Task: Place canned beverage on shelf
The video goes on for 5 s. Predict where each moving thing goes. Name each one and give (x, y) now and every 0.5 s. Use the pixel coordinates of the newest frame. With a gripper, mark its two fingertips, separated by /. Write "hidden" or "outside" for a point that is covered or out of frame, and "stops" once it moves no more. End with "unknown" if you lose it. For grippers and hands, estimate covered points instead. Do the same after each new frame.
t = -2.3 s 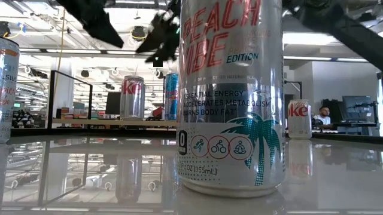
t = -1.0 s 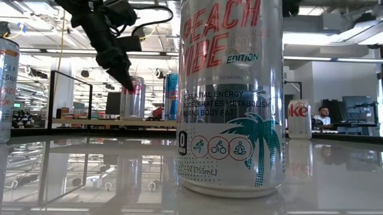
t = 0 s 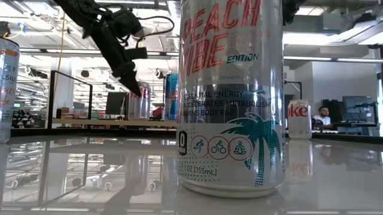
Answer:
silver Diet Coke can: (139, 101) (141, 102) (144, 102) (145, 102) (146, 102) (147, 102) (151, 103) stops
robot's left gripper: (140, 95)/(140, 95) (134, 96)/(134, 96) (138, 96)/(138, 96) (142, 94)/(142, 94) (133, 93)/(133, 93) (136, 102)/(136, 102) (140, 103)/(140, 103) (136, 88)/(136, 88) (145, 81)/(145, 81) stops
robot's right gripper: (250, 21)/(255, 30) (249, 23)/(256, 32) (249, 23)/(256, 32) (249, 23)/(256, 32) (251, 25)/(257, 34) (251, 25)/(257, 34) (251, 25)/(257, 34) (264, 54)/(277, 58) (285, 96)/(304, 95) (285, 105)/(305, 106) (288, 110)/(304, 110)

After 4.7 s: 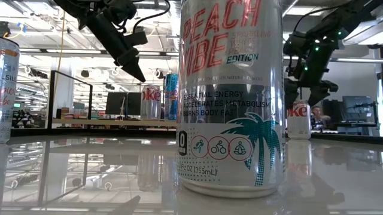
silver Diet Coke can: (299, 119) hidden hidden hidden (145, 84) (145, 93) (147, 96) (146, 98) stops
robot's left gripper: (145, 81)/(145, 81) (141, 84)/(141, 84) (125, 74)/(125, 74) (103, 72)/(103, 72) (100, 72)/(100, 72) (101, 72)/(101, 72) (102, 73)/(102, 73) (102, 73)/(102, 73) (118, 73)/(118, 73) (147, 56)/(147, 56) (152, 84)/(152, 84)
robot's right gripper: (286, 109)/(305, 110) (281, 98)/(296, 99) (225, 19)/(236, 26) (150, 32)/(161, 40) (140, 69)/(152, 74) (144, 79)/(155, 84) (144, 78)/(153, 83) (142, 76)/(154, 82) (167, 44)/(174, 52) (216, 19)/(219, 27) (227, 23)/(229, 31)

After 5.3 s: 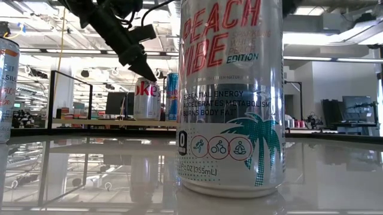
Celsius Peach Vibe can: (231, 94) (231, 94) (231, 94) (231, 94) (231, 94) (231, 94) (231, 94) (231, 94) (235, 93) (198, 75) (132, 45)
robot's left gripper: (156, 80)/(156, 80) (154, 81)/(154, 81) (153, 81)/(153, 81) (154, 32)/(154, 32) outside outside outside outside outside outside (142, 19)/(137, 10)
robot's right gripper: (240, 37)/(243, 45) (252, 43)/(255, 53) (252, 43)/(255, 53) (252, 28)/(252, 43) outside/(268, 0) outside/(273, 0) outside/(273, 2) outside/(274, 3) outside/(274, 3) outside/(269, 4) (253, 13)/(251, 26)

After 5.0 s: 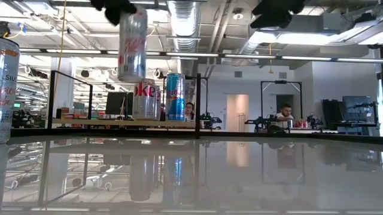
Celsius Peach Vibe can: (132, 45) (116, 73) (113, 92) (115, 95) (114, 95) (113, 94) (113, 94) (115, 94) (119, 93) (113, 93) (112, 93)
robot's left gripper: (142, 19)/(137, 10) (123, 55)/(125, 51) (122, 73)/(122, 70) (122, 78)/(125, 74) (120, 74)/(127, 68) (112, 73)/(125, 70) (113, 78)/(125, 76) (121, 77)/(127, 75) (127, 74)/(127, 72) (122, 75)/(118, 71) (121, 76)/(117, 72)
robot's right gripper: (253, 13)/(251, 26) (248, 29)/(247, 39) (250, 32)/(249, 42) (250, 33)/(250, 43) (252, 35)/(251, 45) stops

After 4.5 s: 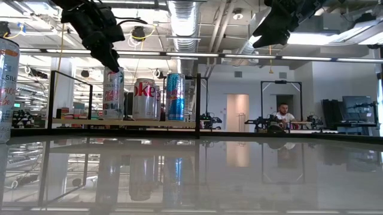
Celsius Peach Vibe can: (113, 93) (112, 93) (111, 93) (111, 93) (111, 93) (113, 93) (115, 94) (117, 94) (117, 95) (120, 95) (124, 96)
robot's left gripper: (122, 75)/(118, 71) (121, 76)/(117, 72) (128, 60)/(126, 55) (113, 55)/(110, 51) (108, 70)/(108, 70) (108, 74)/(108, 74) (107, 81)/(107, 81) (104, 80)/(104, 80) (116, 77)/(116, 77) (118, 90)/(118, 90) (115, 94)/(115, 94)

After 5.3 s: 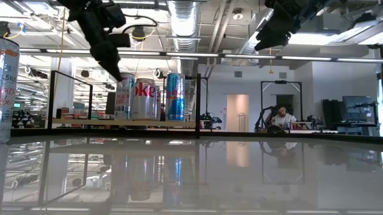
robot's left gripper: (121, 81)/(121, 81) (128, 86)/(128, 86) (128, 93)/(128, 93) (126, 94)/(126, 94) (116, 81)/(116, 81) (116, 87)/(116, 87) (114, 76)/(114, 76) (125, 40)/(125, 40) (147, 26)/(147, 26) (146, 16)/(146, 16) (146, 15)/(146, 15)
robot's right gripper: (255, 39)/(254, 49) (255, 39)/(254, 49) (255, 39)/(255, 49) (256, 40)/(255, 50) (256, 40)/(255, 50) (256, 42)/(255, 52) (255, 33)/(255, 48) outside outside outside outside

